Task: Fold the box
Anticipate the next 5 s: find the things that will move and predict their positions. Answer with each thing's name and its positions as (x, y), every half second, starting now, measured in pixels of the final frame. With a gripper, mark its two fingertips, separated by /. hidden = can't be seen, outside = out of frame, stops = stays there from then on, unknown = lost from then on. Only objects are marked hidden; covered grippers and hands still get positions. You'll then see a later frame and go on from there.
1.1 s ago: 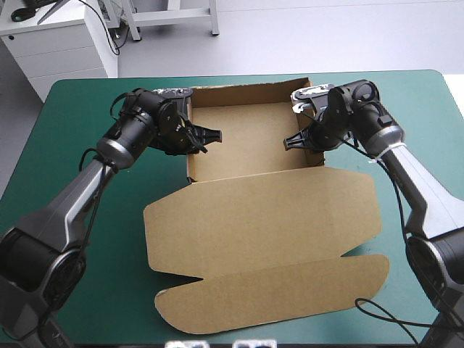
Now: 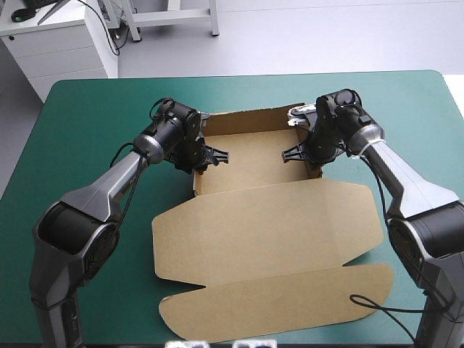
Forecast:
brown cardboard box: (266, 228) (263, 227) (263, 227) (263, 227) (263, 227) (263, 227) (263, 227) (270, 224) (283, 217) (319, 211) (357, 204)
left gripper: (196, 165)/(201, 165) (180, 165)/(208, 167) (168, 124)/(200, 126) (110, 88)/(148, 88) (81, 161)/(94, 163) (80, 229)/(85, 232) (87, 250)/(92, 253) (93, 255)/(98, 258) (96, 258)/(101, 261) stops
right gripper: (306, 160)/(312, 160) (294, 167)/(319, 161) (291, 139)/(317, 133) (296, 135)/(321, 129) (294, 152)/(319, 145) (294, 159)/(317, 152) (301, 159)/(313, 156) (311, 152)/(316, 151) (320, 141)/(326, 139) (365, 146)/(369, 145) (413, 152)/(414, 153)

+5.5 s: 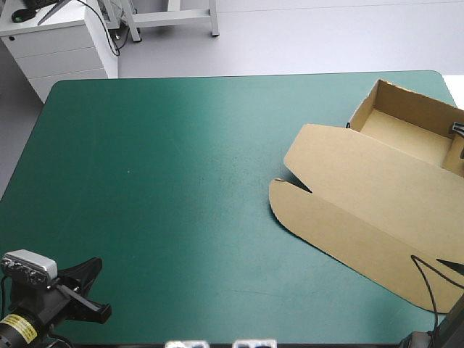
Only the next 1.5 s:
left gripper: (96, 258)/(101, 261) (98, 256)/(102, 259) (99, 254)/(103, 257) (106, 250)/(110, 253)
right gripper: (463, 159)/(463, 161) (408, 133)/(410, 131) (354, 109)/(357, 103) (384, 220)/(390, 216)

